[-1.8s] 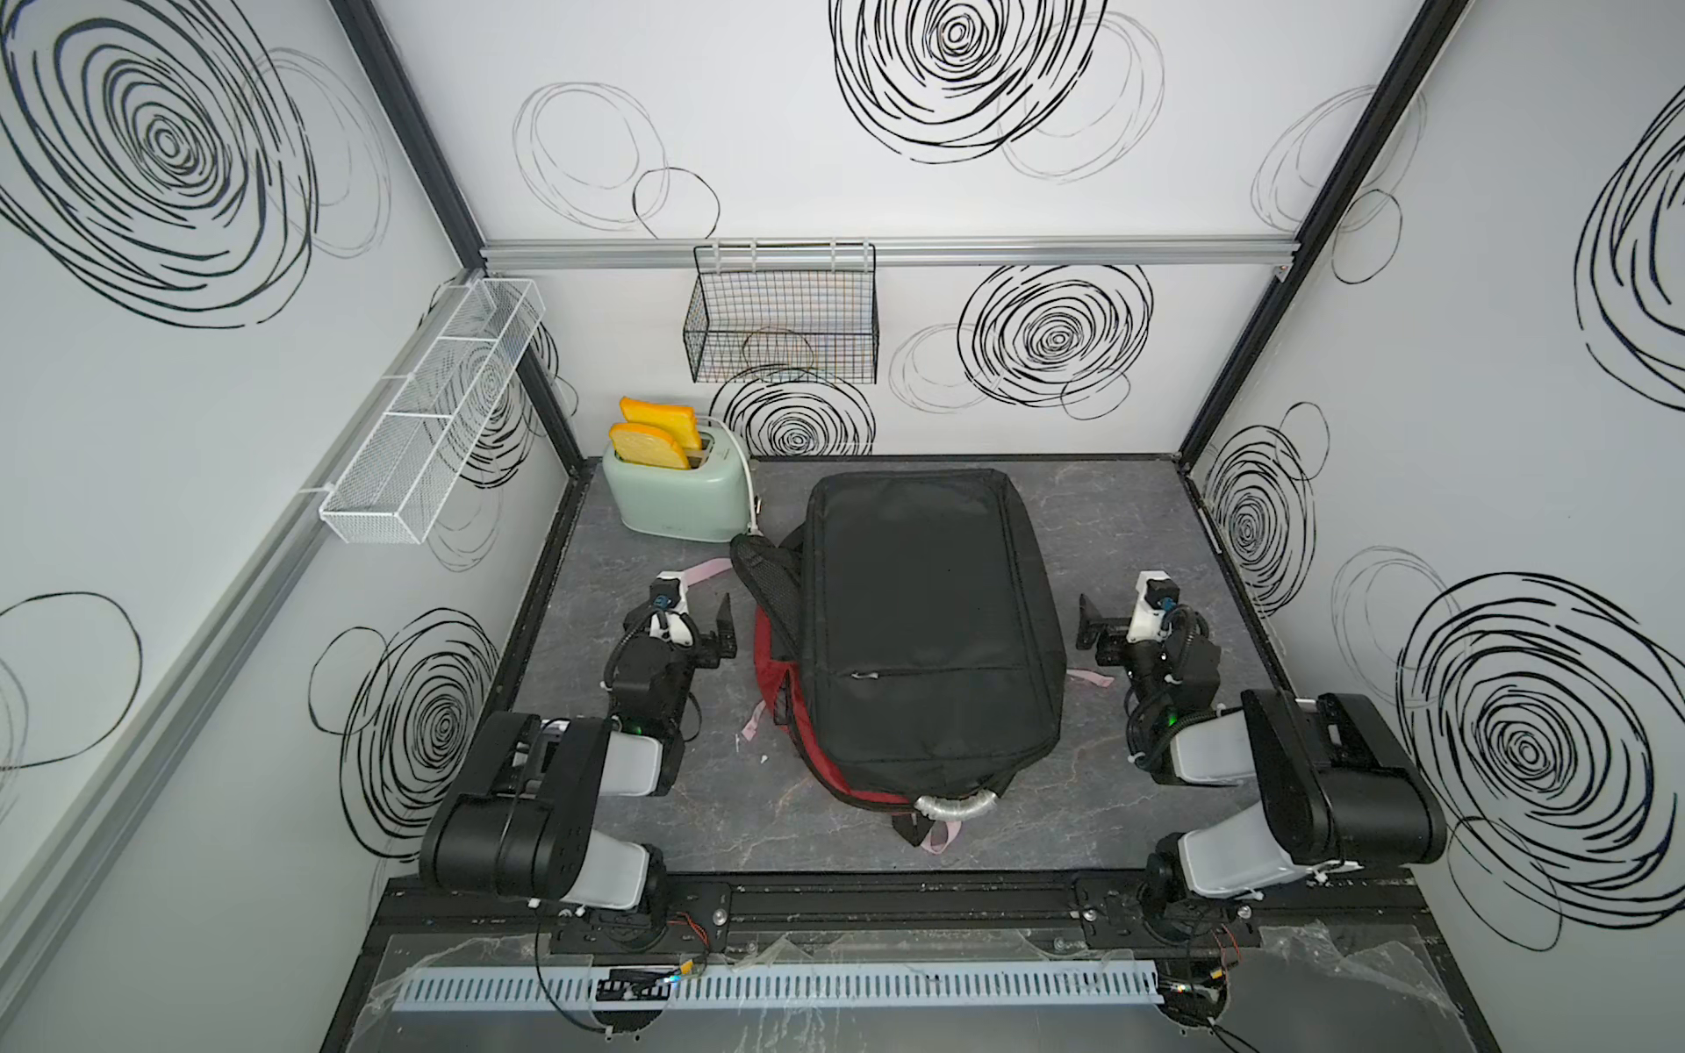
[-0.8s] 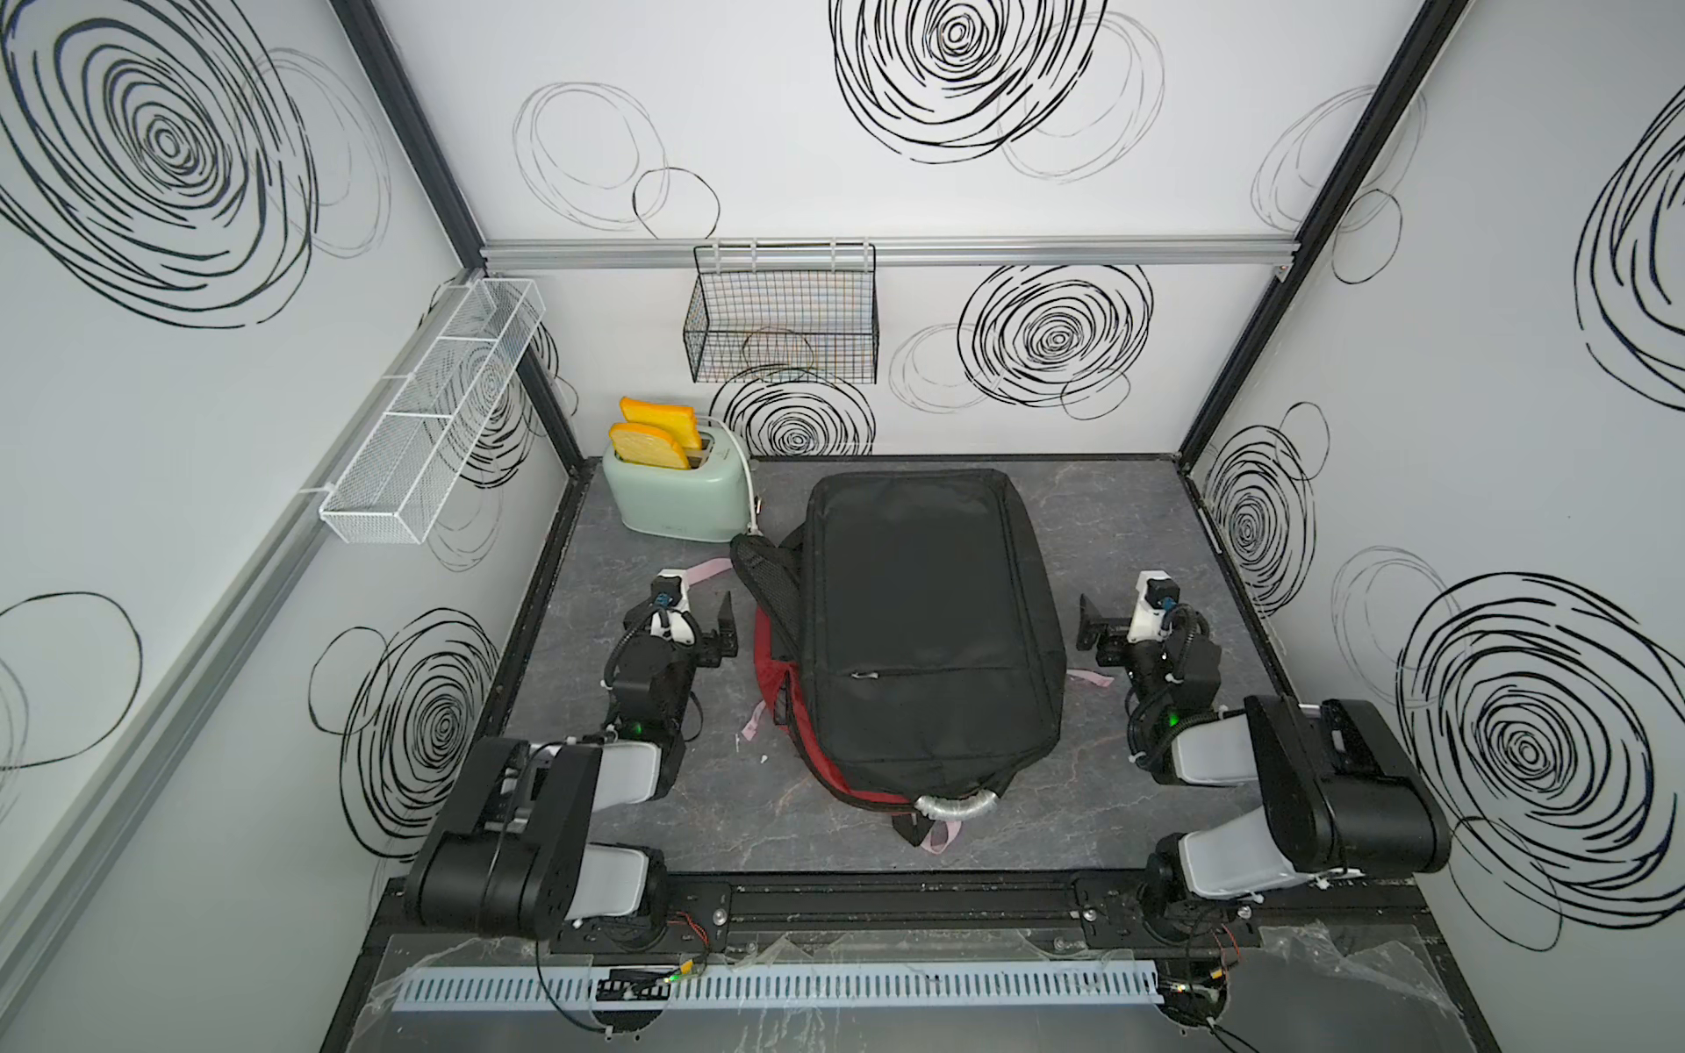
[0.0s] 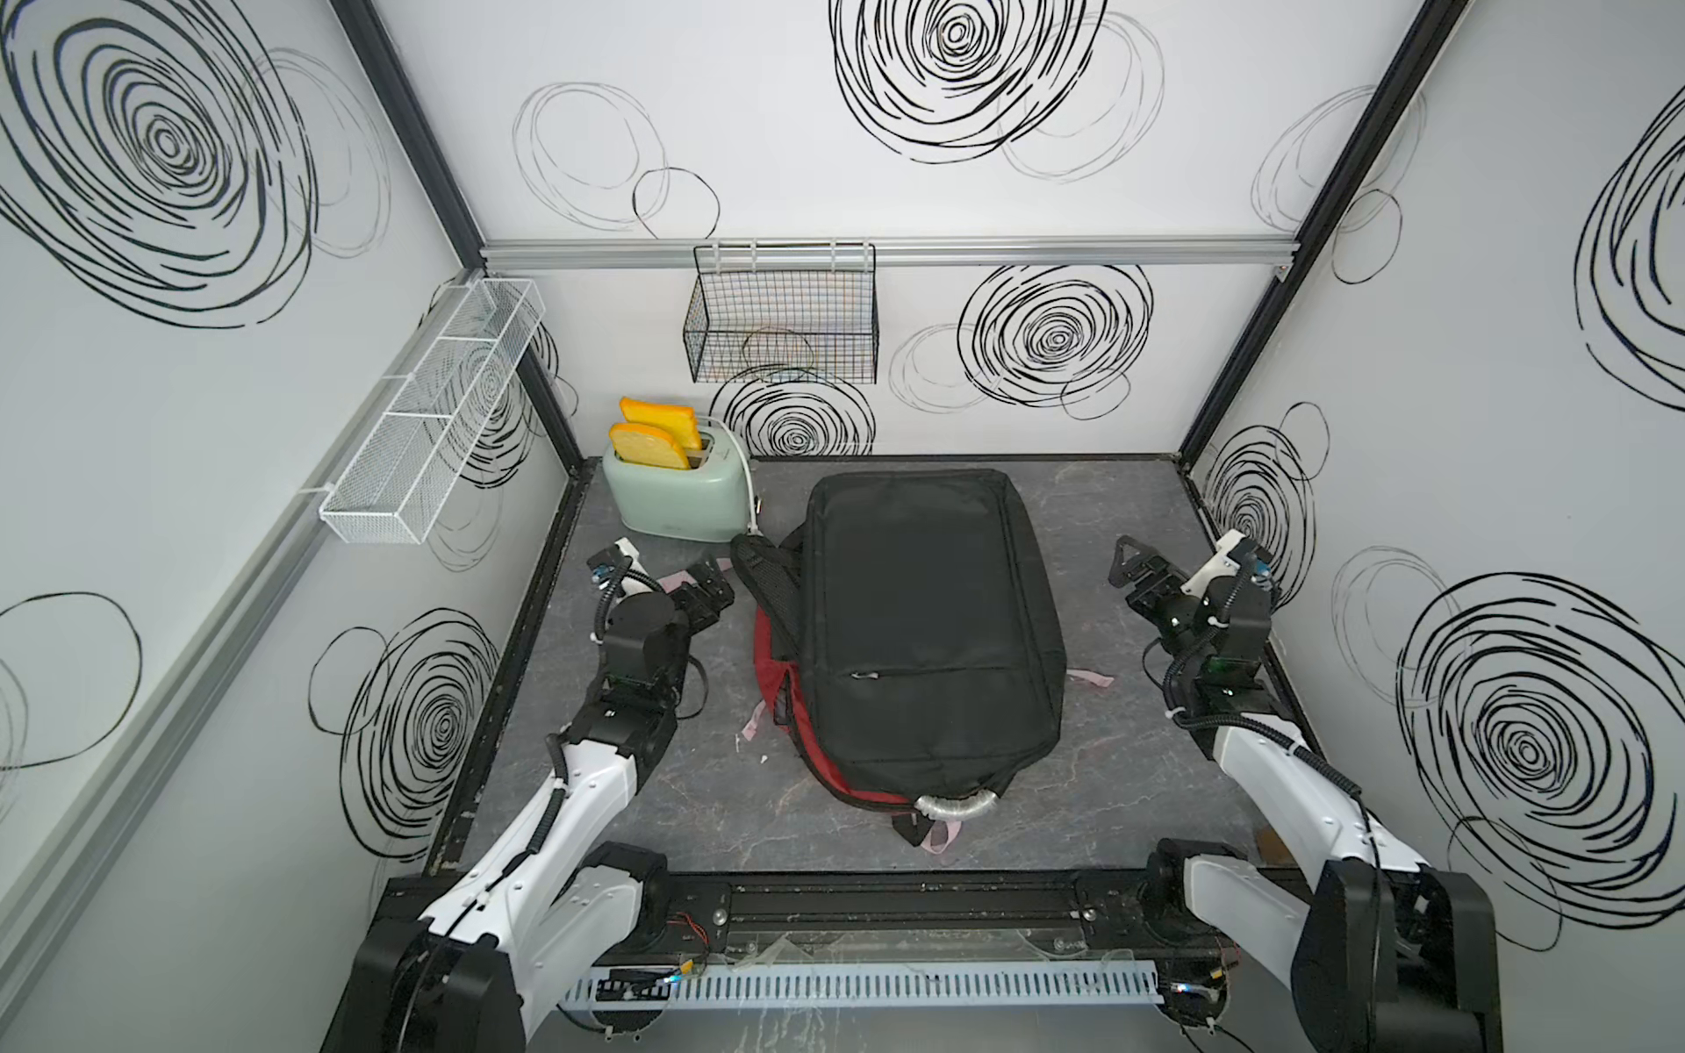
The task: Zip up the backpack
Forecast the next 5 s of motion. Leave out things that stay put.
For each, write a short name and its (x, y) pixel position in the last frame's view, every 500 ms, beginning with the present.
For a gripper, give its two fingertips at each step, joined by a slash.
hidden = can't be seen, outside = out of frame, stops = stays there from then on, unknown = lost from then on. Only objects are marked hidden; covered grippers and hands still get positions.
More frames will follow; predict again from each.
robot's left gripper: (654, 583)/(710, 550) (757, 586)/(822, 583) (707, 590)/(771, 581) (715, 596)/(778, 588) (723, 597)/(786, 590) (734, 593)/(796, 589) (765, 589)/(823, 588) (786, 581)/(845, 579) (798, 612)/(855, 607) (843, 619)/(846, 618) (817, 611)/(822, 610)
robot's right gripper: (1117, 539)/(1161, 573) (995, 522)/(1061, 533) (1010, 542)/(1078, 556) (995, 547)/(1062, 556) (1008, 544)/(1076, 554) (1012, 550)/(1078, 561) (1024, 555)/(1087, 568) (1012, 567)/(1068, 580) (1006, 574)/(1058, 587) (1019, 578)/(1026, 579) (985, 530)/(996, 532)

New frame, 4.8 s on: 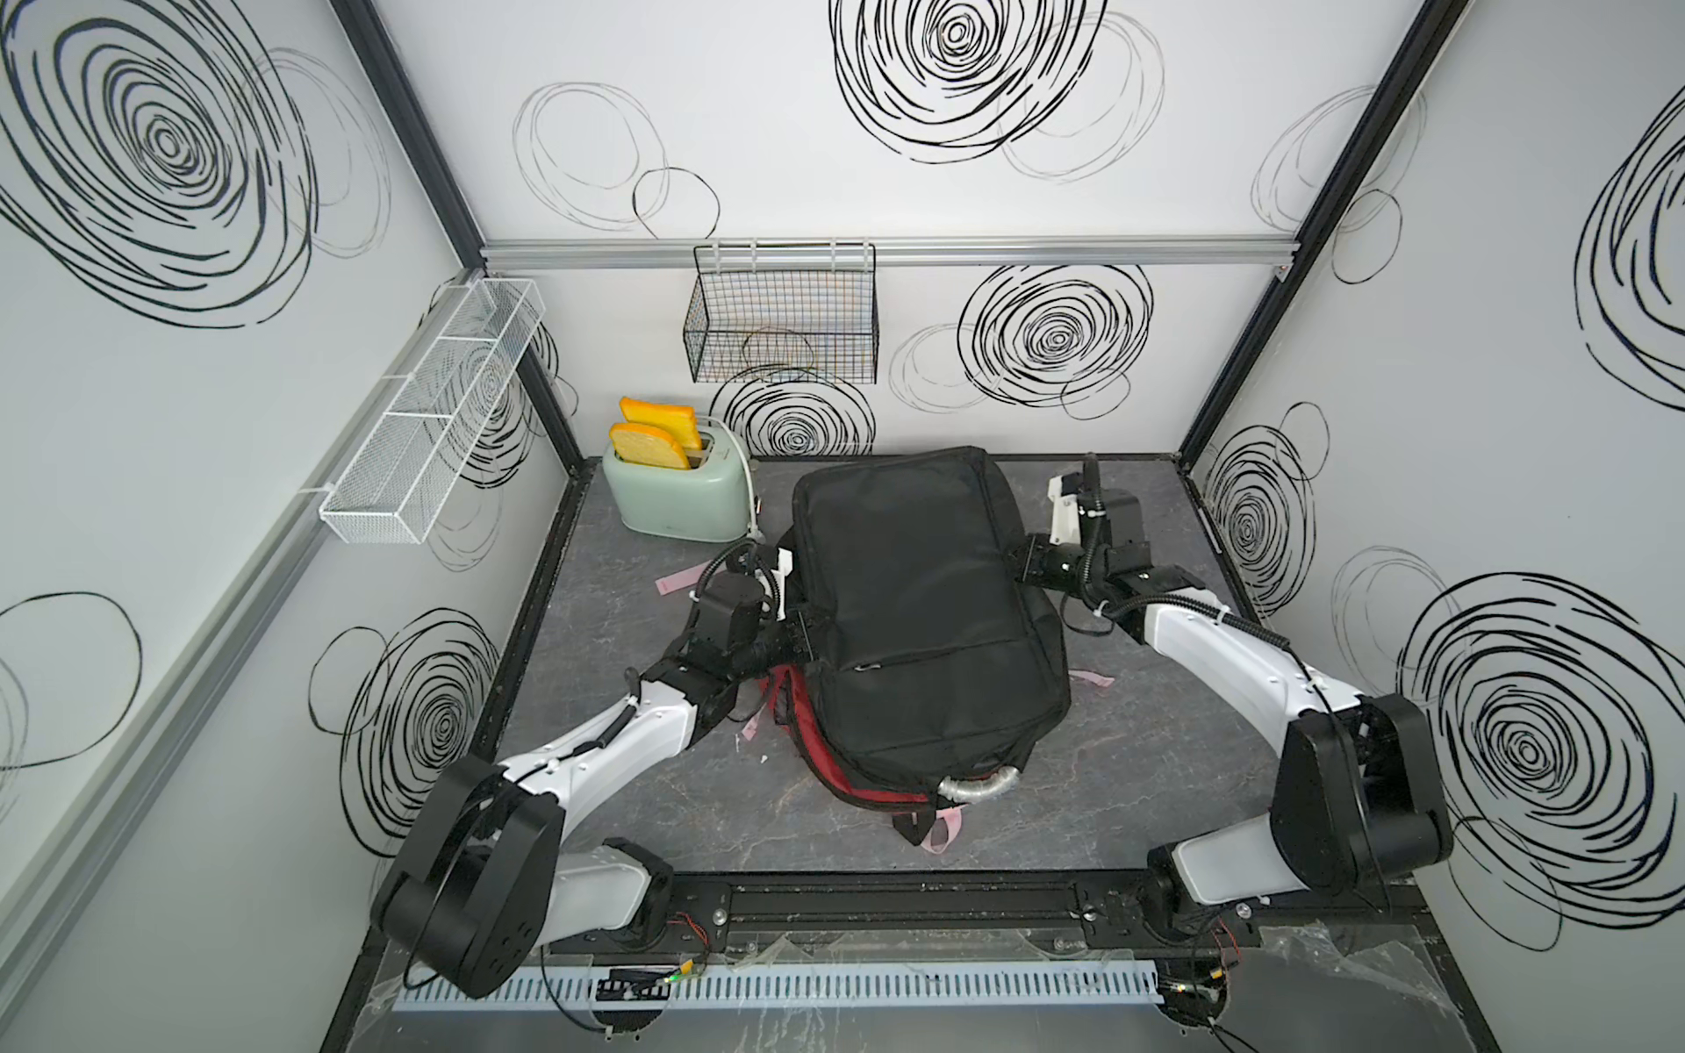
robot's right gripper: (1004, 550)/(1011, 552) (984, 524)/(1030, 535) (910, 602)/(944, 597) (856, 660)/(882, 655) (850, 666)/(875, 665) (843, 667)/(865, 667) (845, 668)/(858, 668) (854, 669)/(856, 669) (869, 664)/(871, 663) (905, 650)/(908, 650) (952, 630)/(955, 630)

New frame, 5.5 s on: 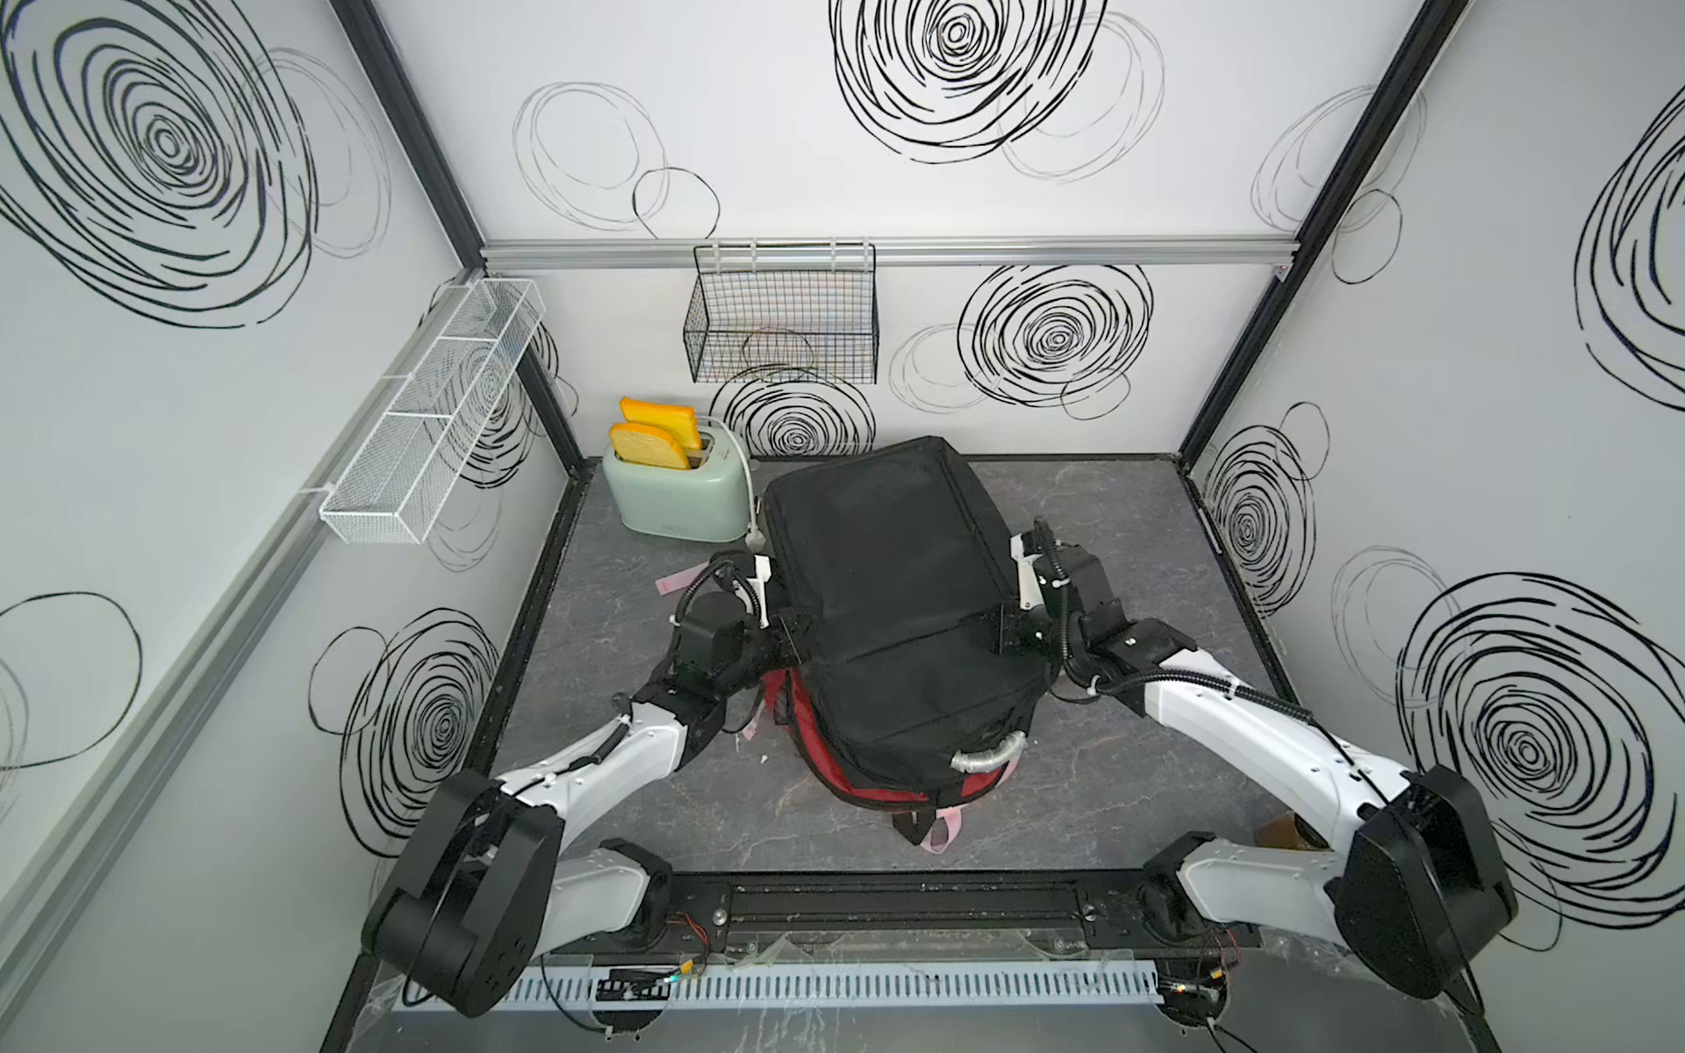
black backpack with white handle: (906, 608) (908, 608) (915, 608) (920, 605) (920, 601) (915, 590) (909, 574) (1006, 489) (1113, 488) (1118, 549) (1098, 560)
robot's left gripper: (812, 613)/(817, 612) (813, 613)/(817, 612) (815, 613)/(820, 611) (820, 608)/(825, 607) (822, 604)/(826, 603) (821, 605)/(825, 604) (783, 613)/(819, 602) (751, 629)/(788, 613) (746, 630)/(782, 613) (730, 627)/(768, 609) (729, 628)/(767, 610)
robot's right gripper: (991, 614)/(993, 614) (1013, 610)/(1016, 611) (1017, 558)/(1073, 570) (998, 541)/(1043, 557) (968, 540)/(1006, 550) (964, 537)/(976, 536) (962, 510)/(970, 509) (1056, 428)/(1066, 428) (1161, 419)/(1172, 420) (1150, 485)/(1160, 486) (1150, 492)/(1159, 493)

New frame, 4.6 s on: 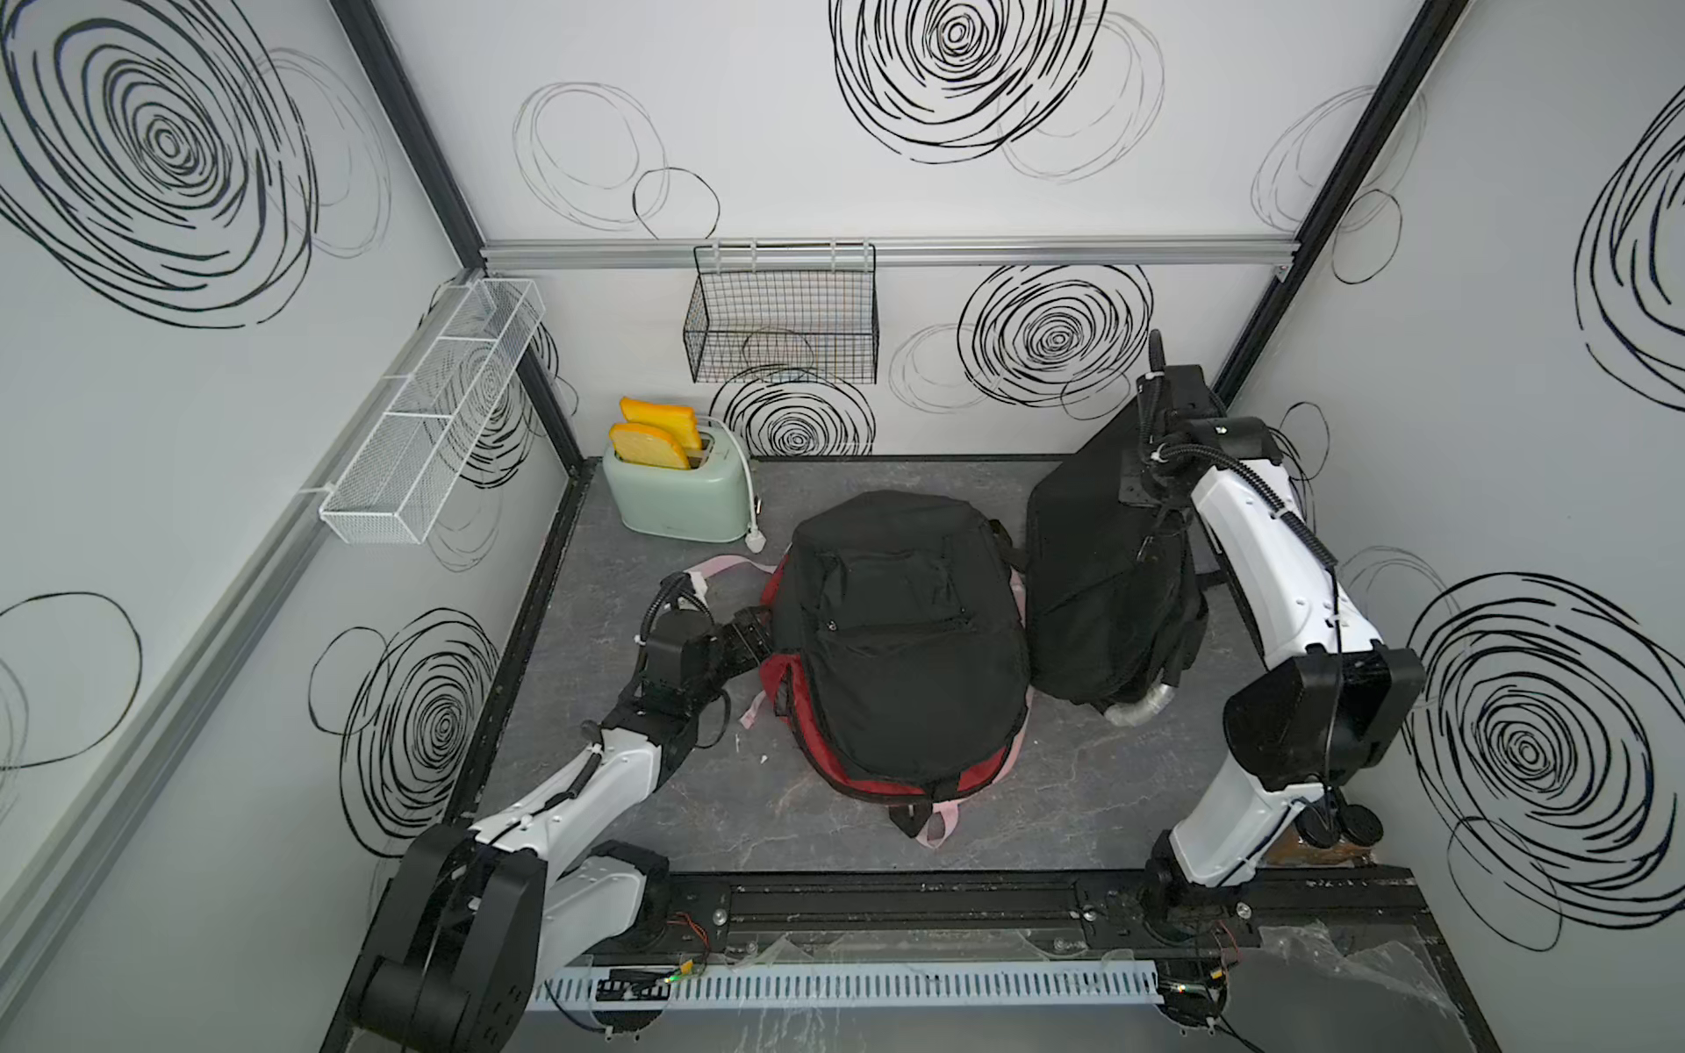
rounded dark grey backpack: (903, 634) (887, 634) (869, 637) stops
red backpack: (890, 663) (877, 663) (856, 668) stops
robot's left gripper: (730, 628)/(768, 609) (729, 628)/(767, 610) (725, 629)/(764, 610) (702, 635)/(742, 613) (694, 651)/(734, 626) (695, 649)/(733, 624) (693, 648)/(732, 623) (697, 643)/(735, 620) (722, 639)/(754, 619) (736, 631)/(756, 618) (737, 626)/(753, 616)
robot's right gripper: (1152, 489)/(1161, 490) (1146, 499)/(1164, 501) (1130, 528)/(1200, 535) (990, 554)/(1044, 553) (1024, 601)/(1075, 609) (1054, 624)/(1114, 633) (968, 599)/(1018, 601) (930, 641)/(975, 636) (940, 645)/(967, 642) (932, 640)/(972, 636) (879, 562)/(928, 546)

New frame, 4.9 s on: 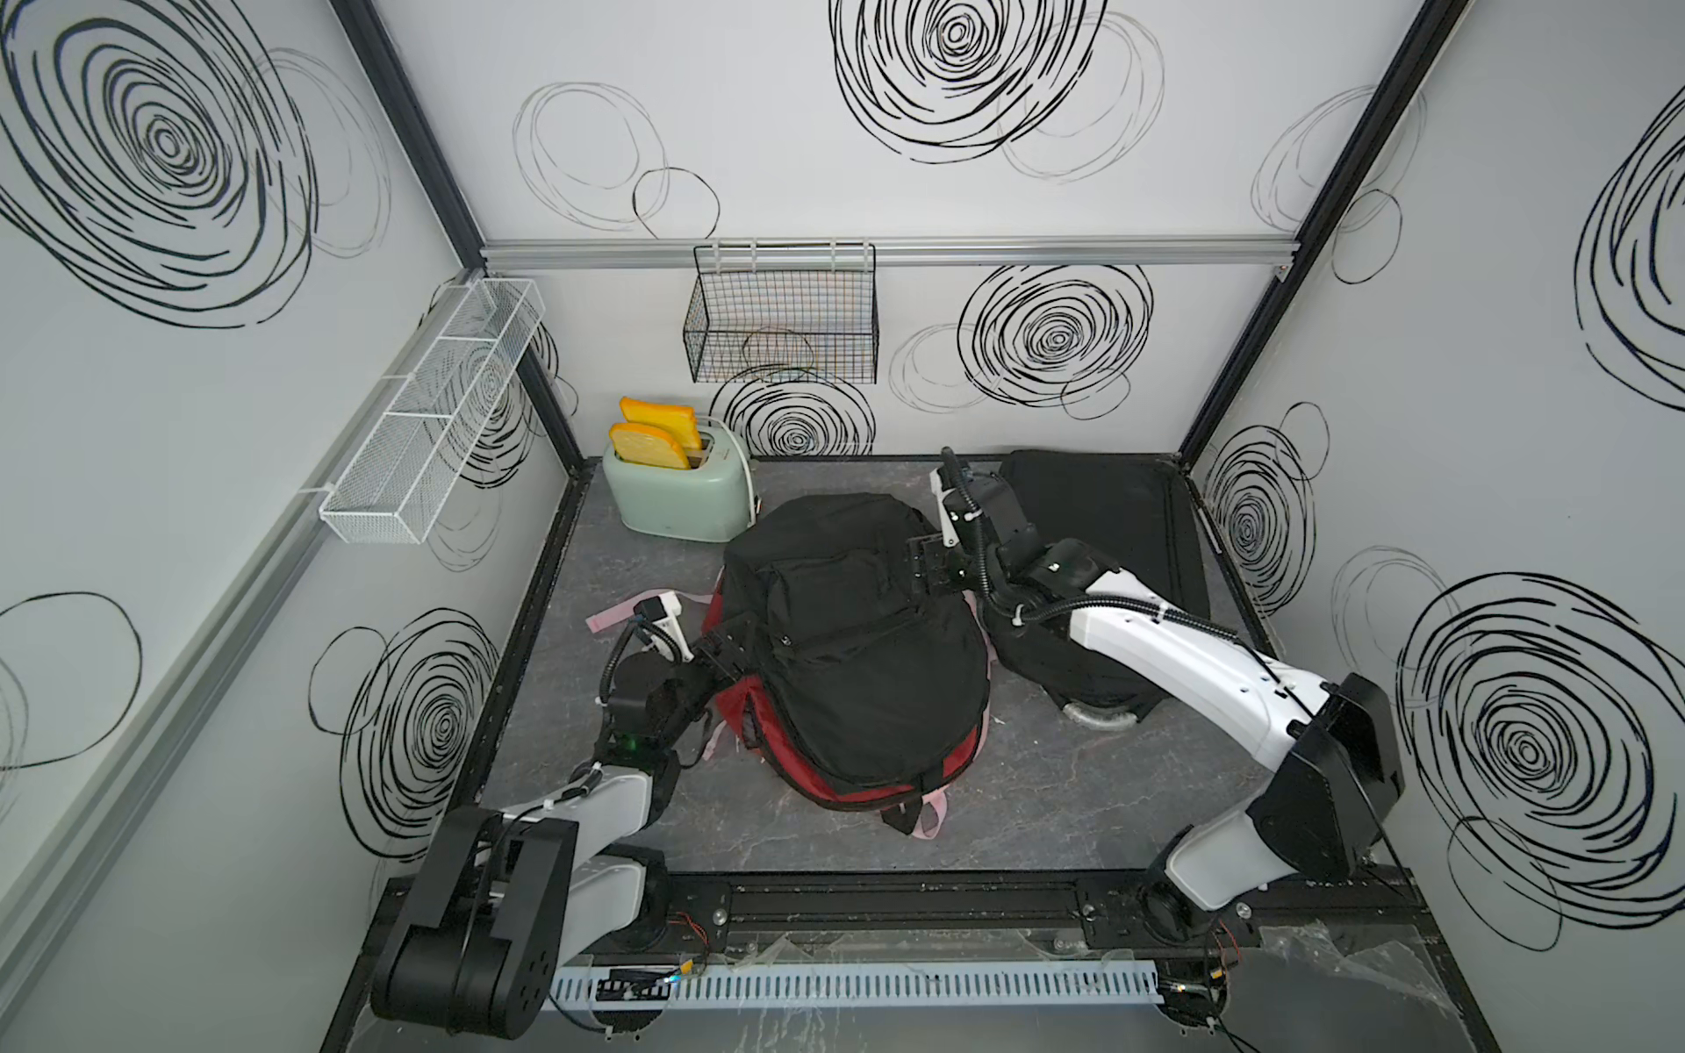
robot's left gripper: (736, 627)/(754, 616) (737, 626)/(754, 615) (740, 624)/(751, 617) (741, 622)/(749, 616) (741, 623)/(749, 618) (742, 623)/(749, 619) (742, 626)/(751, 621) (756, 627)/(780, 616) (773, 624)/(793, 614) (790, 613)/(810, 607) (798, 617)/(802, 615)
robot's right gripper: (901, 558)/(952, 546) (792, 609)/(827, 584) (769, 620)/(801, 594) (760, 637)/(787, 610) (771, 626)/(790, 609) (777, 623)/(782, 619) (796, 609)/(799, 608) (808, 625)/(810, 624) (808, 627)/(810, 626) (813, 621)/(815, 621) (832, 621)/(834, 621)

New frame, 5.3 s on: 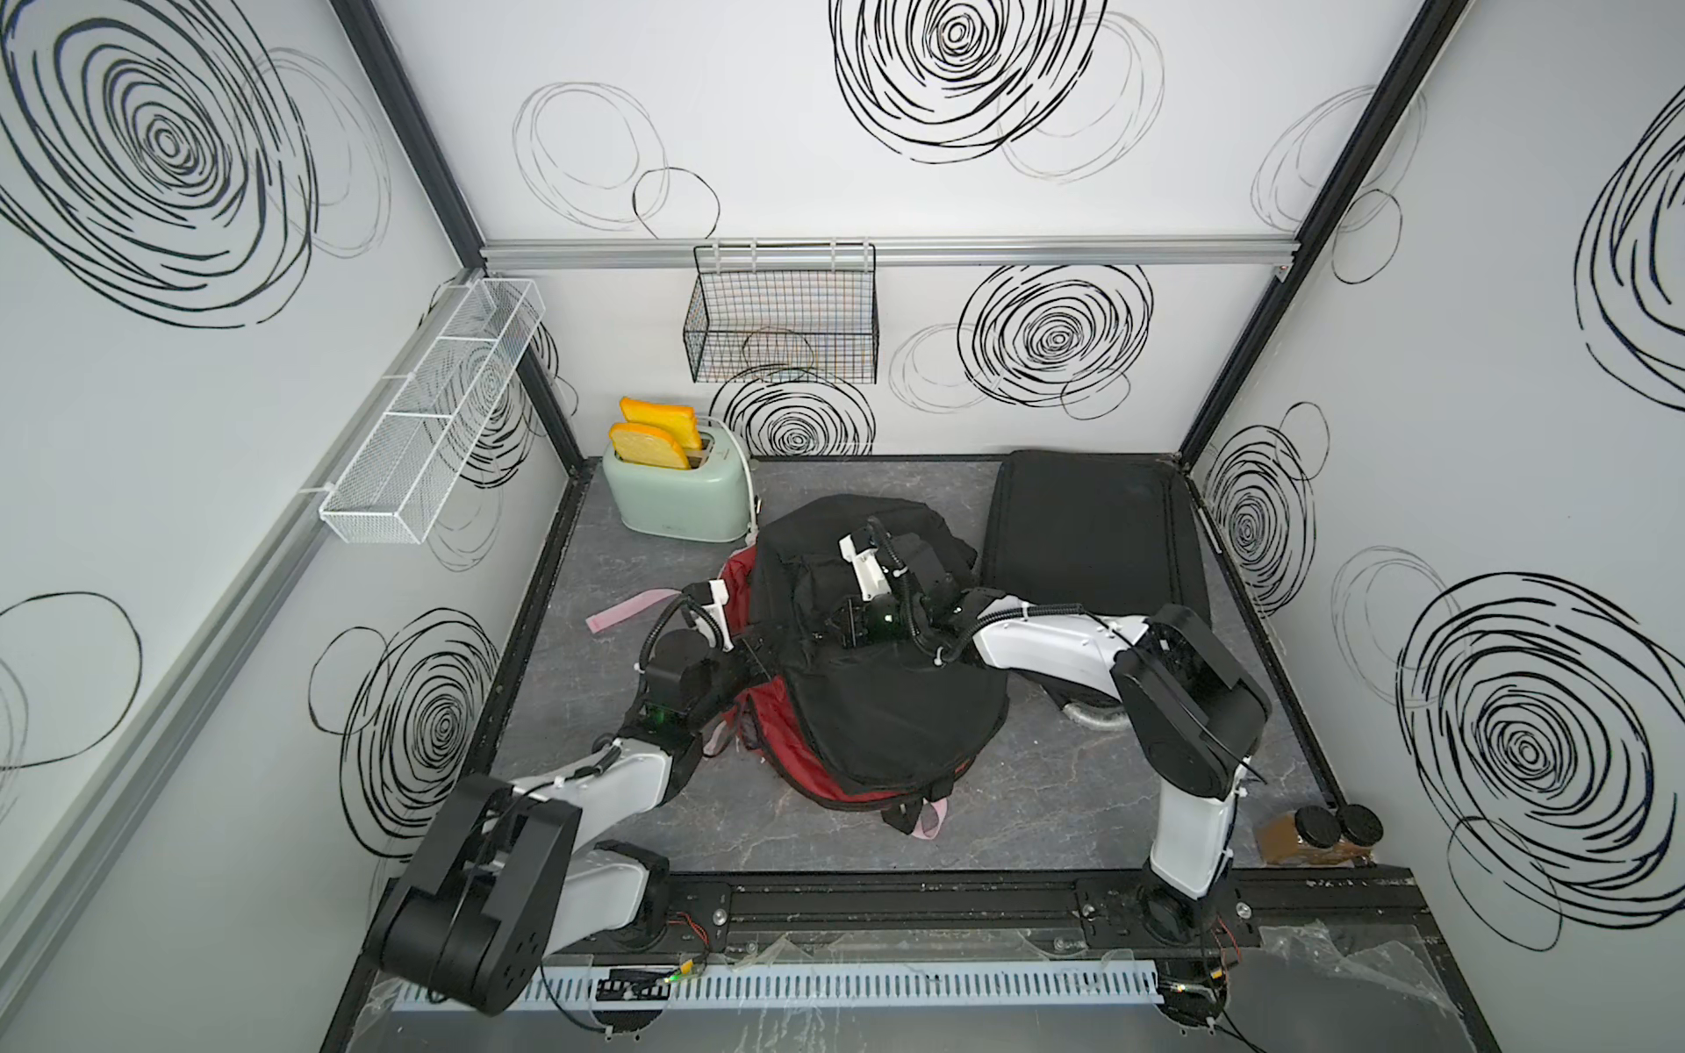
robot's right gripper: (823, 620)/(825, 620) (807, 630)/(808, 630) (795, 624)/(798, 624) (797, 621)/(799, 621) (800, 619)/(801, 619) (802, 618)/(803, 618) (803, 616)/(804, 616) (831, 619)/(833, 619) (849, 619)/(851, 618) (856, 618)/(859, 617) (872, 615)/(874, 615)

